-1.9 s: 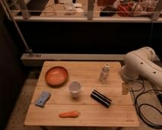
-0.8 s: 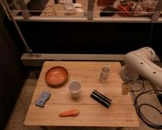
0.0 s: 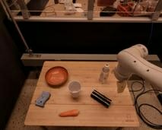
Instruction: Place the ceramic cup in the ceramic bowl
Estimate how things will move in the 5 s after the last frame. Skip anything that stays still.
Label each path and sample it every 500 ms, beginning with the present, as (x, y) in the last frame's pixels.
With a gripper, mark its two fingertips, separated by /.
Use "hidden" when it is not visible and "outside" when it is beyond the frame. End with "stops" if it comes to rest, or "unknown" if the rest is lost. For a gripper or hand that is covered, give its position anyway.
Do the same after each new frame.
robot's right gripper: (120, 92)/(114, 74) (119, 91)/(111, 73) (115, 90)/(105, 73) (111, 89)/(100, 73) (107, 89)/(94, 74) (103, 89)/(89, 75) (101, 90)/(86, 77) (98, 90)/(83, 79) (96, 91)/(80, 81) (94, 92)/(78, 83) (93, 93)/(76, 85)

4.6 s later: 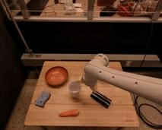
translucent white cup: (75, 90) (75, 90) (75, 90) (75, 90) (75, 90) (75, 90) (78, 90) (75, 82) (71, 77) (68, 75) (65, 75)
robot's right gripper: (94, 92)/(77, 83) (93, 93)/(76, 85) (91, 95)/(75, 87) (91, 96)/(75, 88) (90, 97)/(74, 90) (87, 98)/(75, 92) (83, 95)/(81, 94) (81, 86)/(80, 86) (78, 82)/(77, 81) (76, 79)/(75, 79) (70, 78)/(69, 77)

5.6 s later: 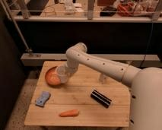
translucent white cup: (63, 74) (61, 74) (60, 75) (59, 75) (59, 75) (58, 75) (58, 75) stops
robot's right gripper: (68, 78)/(67, 77) (67, 78)/(66, 78) (66, 78)/(65, 78) (65, 78)/(64, 78) (65, 79)/(64, 78) (64, 79)/(63, 79) stops

